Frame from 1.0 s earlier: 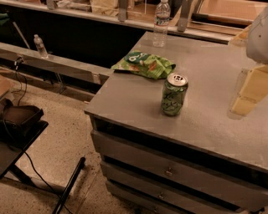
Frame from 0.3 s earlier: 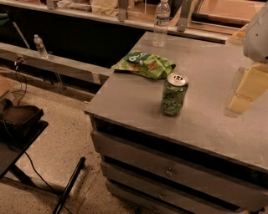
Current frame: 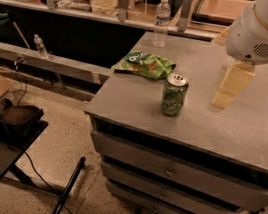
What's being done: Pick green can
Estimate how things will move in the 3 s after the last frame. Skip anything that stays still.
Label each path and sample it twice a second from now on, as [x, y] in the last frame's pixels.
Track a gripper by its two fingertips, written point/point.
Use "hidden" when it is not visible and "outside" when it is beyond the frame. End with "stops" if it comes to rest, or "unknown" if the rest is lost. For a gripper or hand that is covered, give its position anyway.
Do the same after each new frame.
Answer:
robot gripper: [214, 110]/[213, 68] [190, 108]/[189, 71] [177, 108]/[177, 74] [175, 106]/[175, 76] [172, 104]/[173, 79] [171, 95]/[172, 80] [171, 92]/[172, 79]

